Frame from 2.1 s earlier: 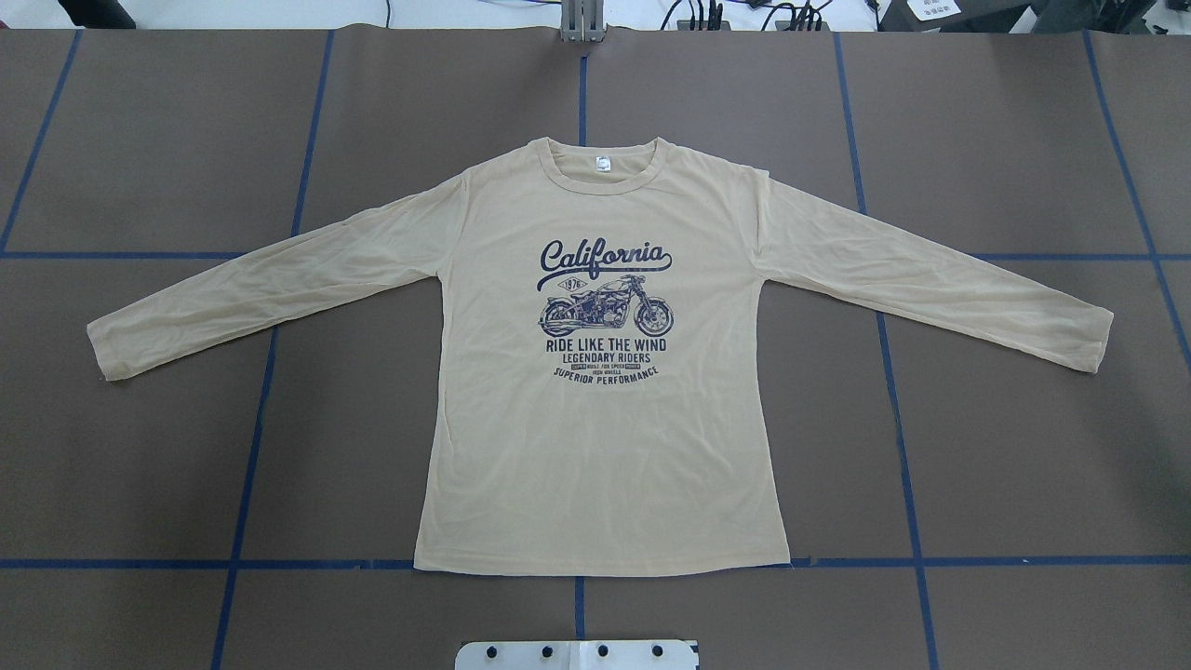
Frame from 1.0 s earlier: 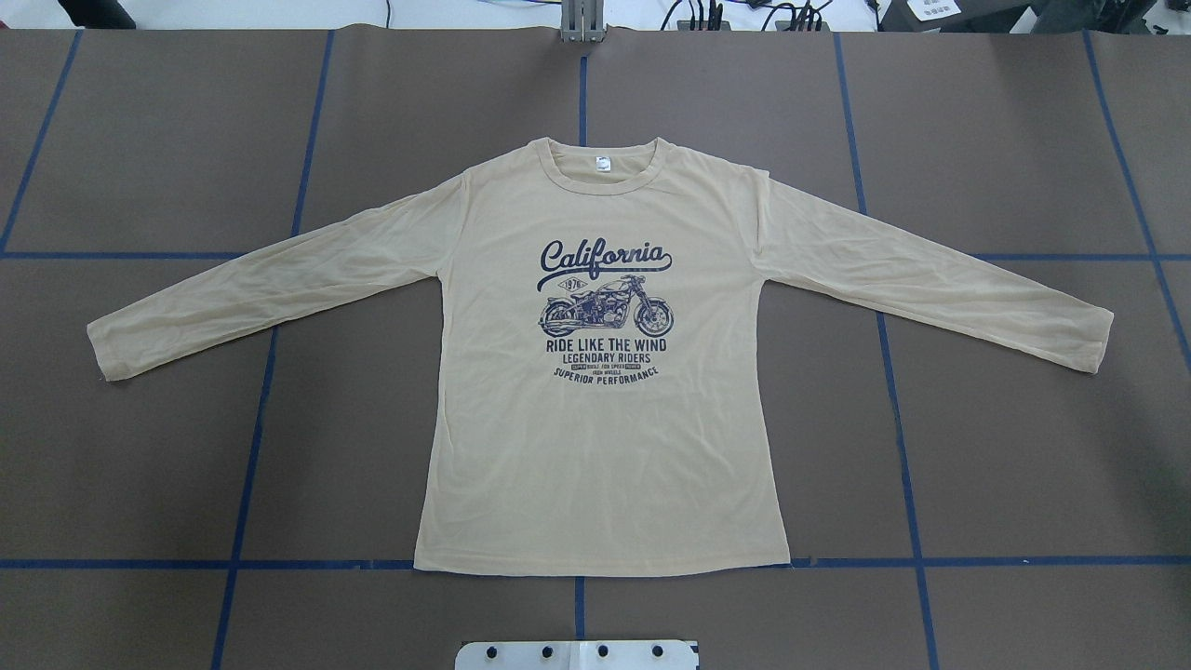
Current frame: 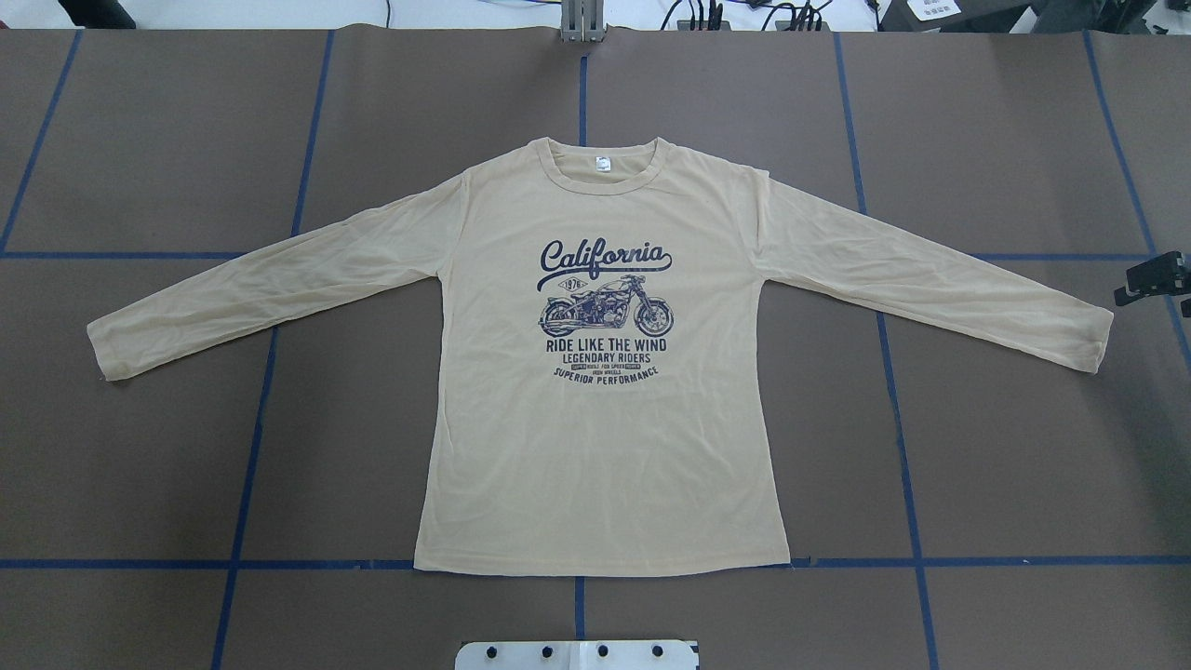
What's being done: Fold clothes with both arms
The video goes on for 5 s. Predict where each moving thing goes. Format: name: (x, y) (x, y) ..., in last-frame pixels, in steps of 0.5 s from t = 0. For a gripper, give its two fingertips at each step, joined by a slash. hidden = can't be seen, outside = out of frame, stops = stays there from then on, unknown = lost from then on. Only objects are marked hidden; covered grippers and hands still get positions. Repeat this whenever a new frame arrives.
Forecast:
beige long-sleeve shirt: (601, 344) (601, 344) (601, 344) (601, 344) (601, 344) (601, 344) (600, 344) (595, 345) (579, 345) (564, 346) (557, 348)
robot's right gripper: (1118, 299)/(1179, 309) (1093, 300)/(1148, 308) (1089, 304)/(1141, 311) (1092, 308)/(1136, 314) (1094, 311)/(1129, 316) (1104, 313)/(1104, 313) (1082, 300)/(1082, 300) (994, 249)/(994, 249) (786, 179)/(786, 179) (590, 140)/(590, 140) (481, 135)/(481, 135)

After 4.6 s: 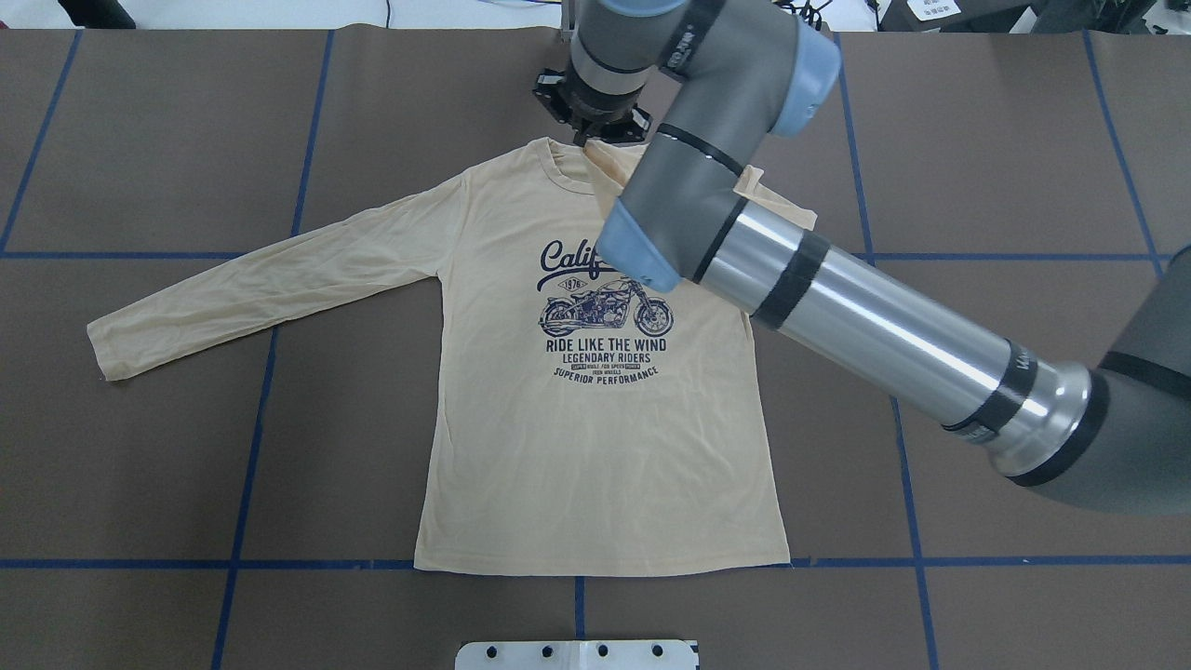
robot's left gripper: outside outside outside outside outside outside outside outside/(30, 313) (19, 313)/(65, 322) (59, 318)/(92, 323) (71, 318)/(103, 322)
robot's right gripper: (555, 139)/(555, 139) (468, 141)/(468, 141) (439, 161)/(439, 161) (416, 176)/(416, 176) (392, 175)/(428, 186) (378, 164)/(448, 189) (451, 165)/(518, 193) (549, 166)/(615, 196) (588, 177)/(653, 206) (601, 184)/(665, 213) (608, 188)/(673, 217)

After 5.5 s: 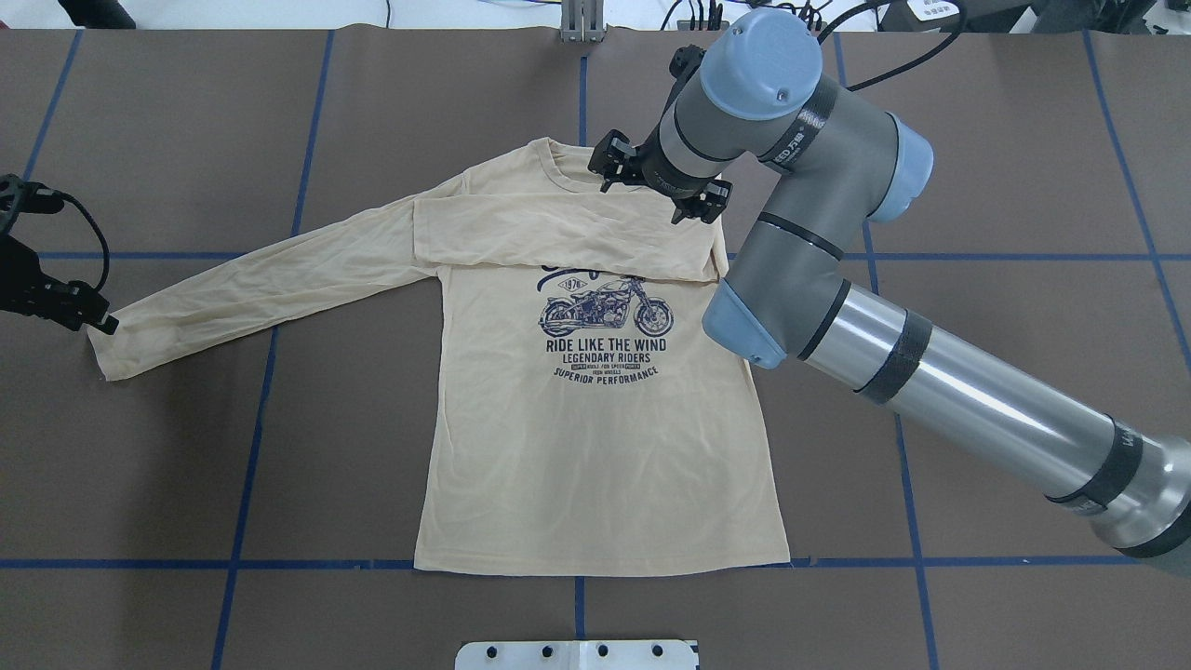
beige long-sleeve shirt: (549, 354) (549, 354) (549, 354) (549, 354) (549, 354) (552, 354) (554, 354) (570, 356) (586, 359) (594, 361) (595, 362)
robot's left gripper: (82, 326)/(115, 329) (84, 328)/(114, 332) (84, 329)/(114, 332) (84, 328)/(114, 332) (86, 329)/(112, 332) (104, 327)/(104, 327) (155, 286)/(155, 286) (362, 250)/(362, 250) (552, 176)/(552, 176) (655, 132)/(655, 132) (708, 117)/(708, 117)
robot's right gripper: (607, 187)/(671, 216) (606, 187)/(671, 216) (605, 188)/(670, 216) (603, 190)/(668, 219) (601, 191)/(666, 220) (600, 193)/(665, 221) (622, 197)/(687, 225) (763, 201)/(829, 222) (883, 203)/(951, 216) (910, 201)/(978, 215) (913, 202)/(981, 216)

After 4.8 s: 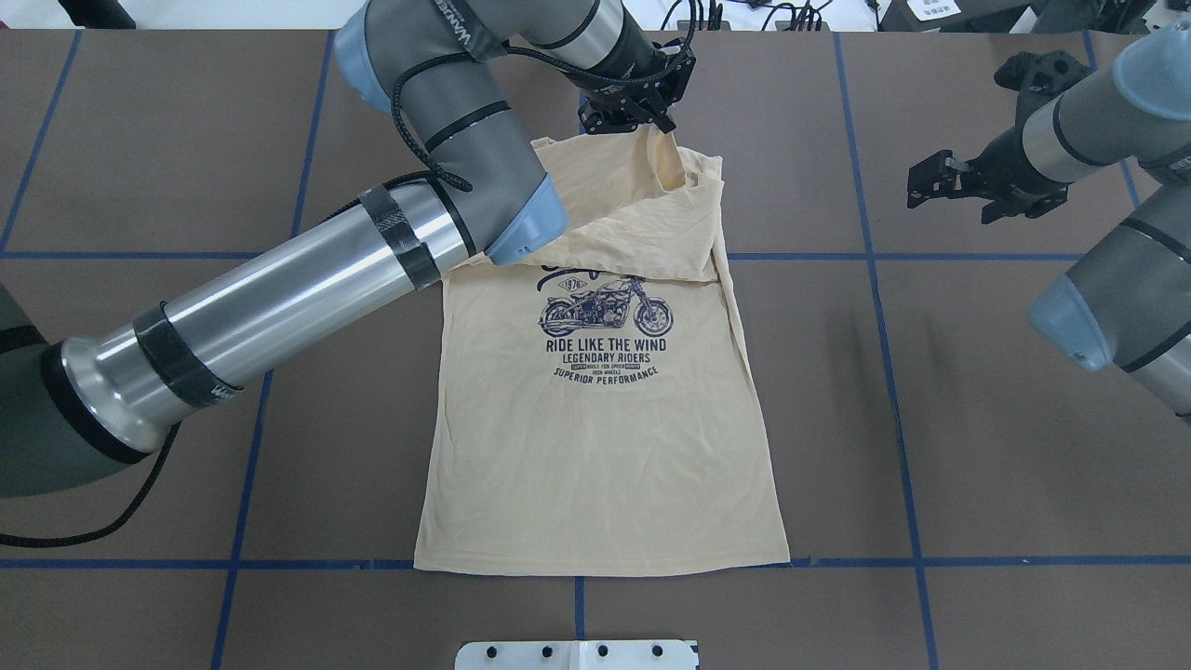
robot's left gripper: (682, 123)/(683, 122) (719, 131)/(720, 131) (735, 162)/(735, 162) (747, 178)/(747, 178) (760, 191)/(760, 191) (768, 192)/(771, 191) (752, 199)/(793, 172) (713, 205)/(761, 175) (535, 231)/(584, 214) (380, 254)/(426, 247) (363, 247)/(409, 240)
robot's right gripper: (912, 201)/(980, 215) (915, 205)/(983, 219) (967, 208)/(1037, 216) (985, 209)/(1056, 215) (985, 208)/(1055, 215) (983, 209)/(1054, 215) (980, 205)/(1050, 212) (917, 213)/(985, 231) (800, 294)/(865, 327) (740, 426)/(799, 464) (740, 501)/(798, 543)

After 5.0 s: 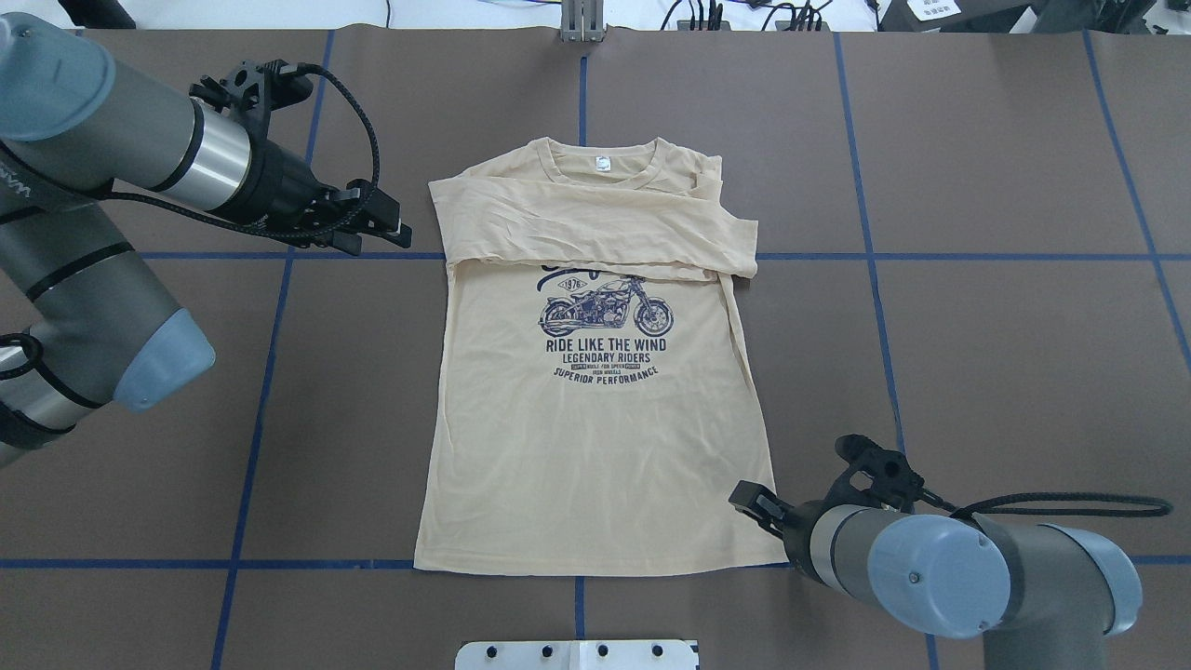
robot's left gripper: (363, 247)/(409, 239) (364, 240)/(410, 232) (364, 240)/(410, 232) (364, 241)/(411, 232) (364, 241)/(410, 233) (363, 251)/(415, 237) (375, 382)/(440, 360) (396, 508)/(458, 485) (402, 544)/(454, 526) (403, 566)/(452, 549) (408, 567)/(446, 553)
robot's right gripper: (743, 504)/(801, 546) (762, 523)/(817, 565) (756, 534)/(811, 576) (754, 541)/(805, 579) (775, 553)/(782, 558) (779, 552)/(780, 553) (782, 562)/(783, 563) stops

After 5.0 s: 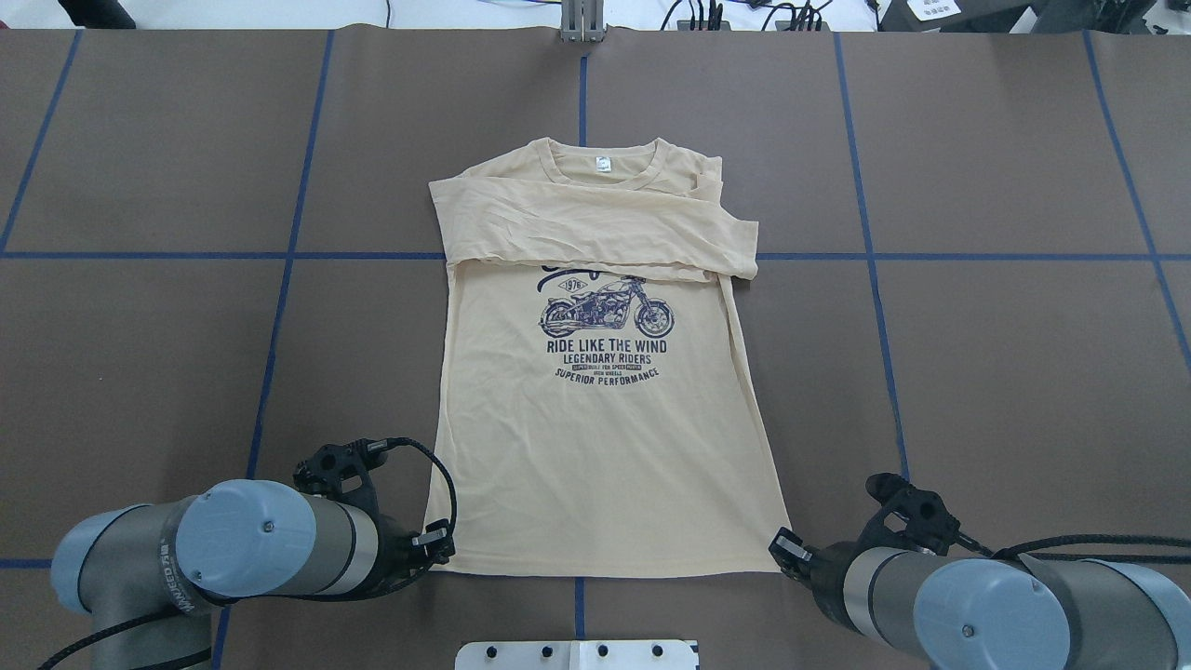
beige long-sleeve shirt: (599, 365) (599, 365) (599, 365) (599, 365) (597, 370) (594, 395) (594, 358) (594, 318) (593, 283) (589, 271) (588, 265)
robot's left gripper: (408, 567)/(445, 553) (407, 567)/(442, 554) (407, 567)/(441, 554) (422, 562)/(427, 560) (421, 578)/(422, 578) (412, 592)/(413, 592) (424, 495)/(424, 494) (412, 347)/(412, 347) (418, 238)/(419, 238) (431, 194)/(432, 194) (433, 181)/(434, 181)
robot's right gripper: (789, 565)/(790, 566) (789, 565)/(790, 566) (789, 565)/(790, 566) (788, 565)/(789, 566) (780, 572)/(781, 573) (779, 592)/(780, 593) (774, 499)/(775, 500) (782, 332)/(783, 333) (771, 227)/(773, 227) (738, 177)/(739, 177) (728, 185)/(729, 186)

